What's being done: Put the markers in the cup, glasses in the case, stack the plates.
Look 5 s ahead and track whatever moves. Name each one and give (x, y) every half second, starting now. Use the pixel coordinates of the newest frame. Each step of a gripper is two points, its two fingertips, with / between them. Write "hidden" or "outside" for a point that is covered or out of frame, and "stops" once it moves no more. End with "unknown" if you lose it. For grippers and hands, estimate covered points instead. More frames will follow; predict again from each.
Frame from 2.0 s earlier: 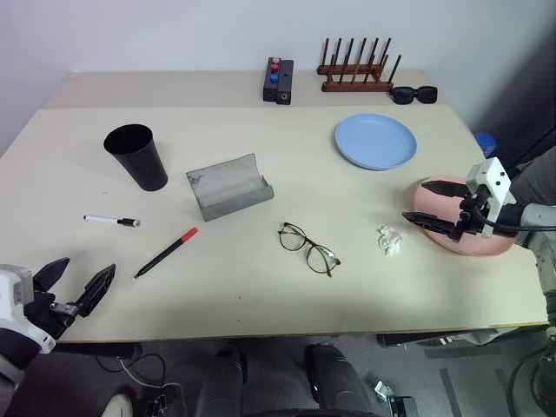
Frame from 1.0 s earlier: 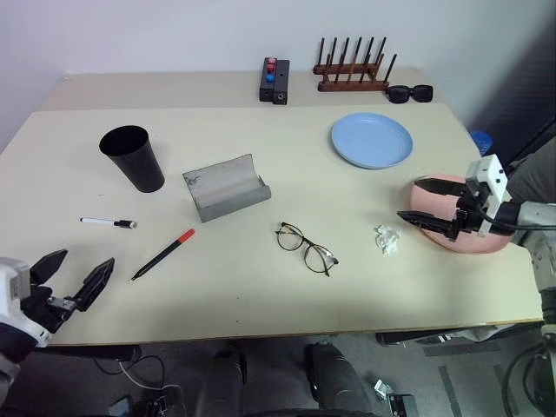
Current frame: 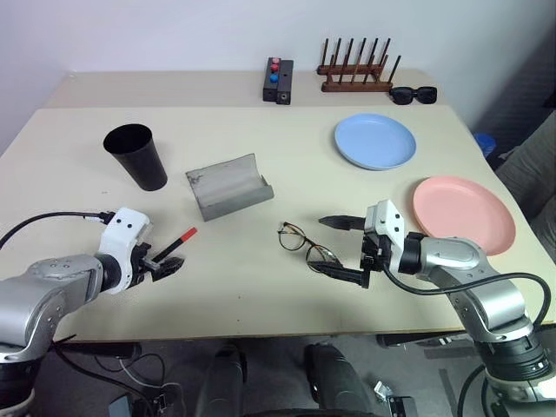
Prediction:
black marker with red cap: (164, 254) (162, 252) (136, 179) (89, 86) (96, 96) (115, 118) (134, 141) (149, 159) stops
white marker with black cap: (111, 222) (111, 222) hidden (111, 222) (111, 222) (111, 222) hidden hidden (111, 222) hidden (127, 214)
left gripper: (158, 246)/(184, 260) (154, 260)/(160, 263) (134, 193)/(140, 195) (94, 106)/(102, 104) (101, 111)/(108, 109) (107, 123)/(120, 120) (100, 127)/(127, 123) (94, 131)/(134, 125) (66, 150)/(105, 138) (113, 217)/(132, 203) (122, 216)/(129, 208)
right gripper: (307, 263)/(319, 221) (302, 270)/(313, 228) (282, 229)/(298, 189) (249, 186)/(275, 151) (231, 185)/(261, 152) (233, 186)/(262, 153) (233, 187)/(262, 154) (233, 188)/(262, 155) (247, 201)/(271, 165) (263, 226)/(278, 184) (267, 247)/(276, 202)

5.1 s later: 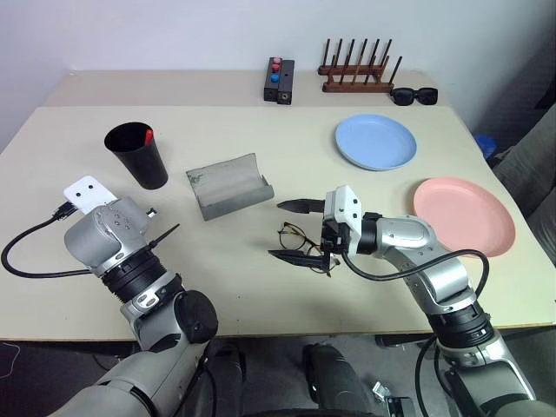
white marker with black cap: (127, 214) (115, 193) (77, 70) (109, 104) (108, 111) (108, 112) hidden hidden hidden hidden (135, 165)
left gripper: (123, 216)/(129, 209) (118, 197)/(123, 191) (88, 103)/(96, 102) (111, 129)/(119, 127) (111, 134)/(119, 132) (109, 134)/(123, 132) (97, 134)/(138, 129) (88, 133)/(127, 128) (88, 132)/(128, 128) (146, 157)/(180, 164) (204, 182)/(231, 199)
right gripper: (268, 251)/(276, 205) (267, 254)/(275, 208) (250, 201)/(270, 160) (245, 181)/(272, 148) (244, 184)/(271, 152) (243, 188)/(270, 155) (242, 189)/(268, 156) (241, 190)/(267, 156) (247, 194)/(272, 160) (277, 215)/(296, 177) (308, 235)/(320, 195)

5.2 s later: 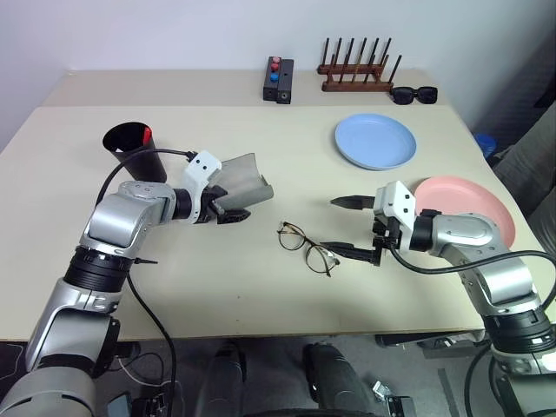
grey glasses case: (229, 188) (229, 188) (211, 211) (220, 233) (226, 242) (226, 242) (226, 242) (226, 242) (226, 242) (225, 243) (221, 244)
round thin-framed eyeglasses: (308, 248) (308, 248) (308, 248) (308, 248) (308, 248) (308, 248) (311, 245) (313, 243) (314, 242) (307, 236) (287, 220)
left gripper: (228, 192)/(251, 214) (229, 208)/(237, 216) (200, 233)/(204, 239) (202, 256)/(206, 262) (217, 249)/(218, 269) (206, 243)/(212, 268) (201, 244)/(211, 269) (201, 243)/(213, 268) (212, 245)/(223, 271) (206, 245)/(218, 270) (174, 240)/(189, 262)
right gripper: (320, 243)/(330, 202) (324, 243)/(336, 201) (320, 246)/(331, 204) (314, 254)/(325, 214) (311, 256)/(324, 220) (301, 251)/(316, 219) (306, 239)/(315, 226) (311, 237)/(318, 223) (313, 243)/(325, 219) (306, 233)/(317, 220) (285, 214)/(291, 207)

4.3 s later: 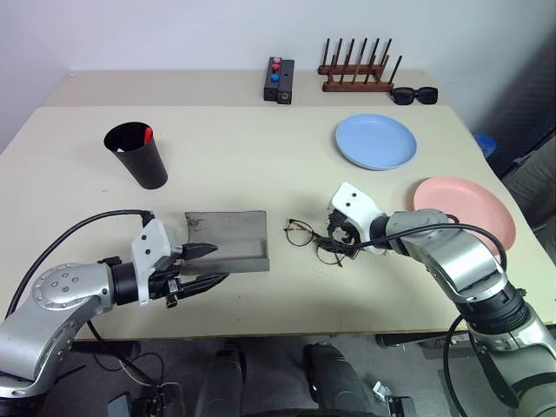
grey glasses case: (226, 242) (222, 244) (220, 245) (223, 247) (224, 248) (226, 247) (228, 247) (228, 255) (228, 265) stops
round thin-framed eyeglasses: (314, 242) (295, 226) (273, 218) (246, 237) (230, 250) (231, 251) (231, 252) (231, 252) hidden hidden hidden
left gripper: (218, 248)/(229, 274) (187, 242)/(201, 265) (159, 239)/(176, 259) (149, 246)/(167, 264) (153, 244)/(170, 262) (185, 226)/(196, 237) (218, 209)/(222, 213) (224, 225)/(226, 228) (225, 242)/(228, 246) (250, 220)/(253, 223) (262, 230)/(264, 234)
right gripper: (314, 241)/(327, 225) (293, 222)/(302, 212) (272, 211)/(276, 206) (247, 230)/(251, 225) (238, 243)/(241, 235) (266, 245)/(270, 225) (294, 247)/(299, 216) (307, 245)/(315, 214) (318, 227)/(328, 200) (351, 185)/(366, 167) (364, 171)/(371, 161)

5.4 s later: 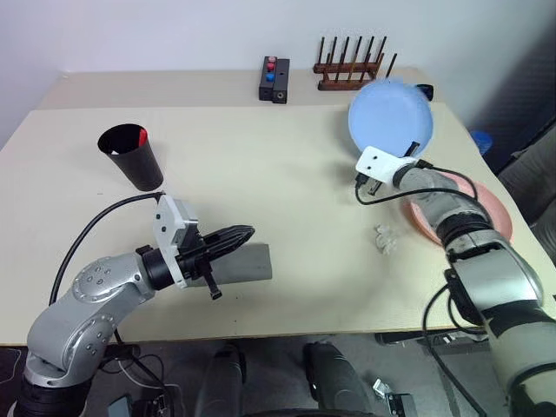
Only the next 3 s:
blue plate: (391, 120) (461, 185) (461, 200) (462, 213) (463, 225) stops
crumpled white tissue: (389, 240) (389, 240) (390, 239) (391, 239) (393, 238) (421, 230) (452, 232)
left gripper: (253, 228)/(255, 230) (265, 227)/(268, 230) (265, 229)/(268, 232) (265, 234)/(267, 237) (264, 239)/(267, 242) (241, 231)/(244, 234) (212, 219)/(215, 222)
right gripper: (374, 162)/(378, 154) (447, 222)/(452, 215) (429, 230)/(434, 225) (407, 233)/(411, 228) (385, 236)/(388, 232) (389, 219)/(401, 203) (387, 208)/(409, 178)

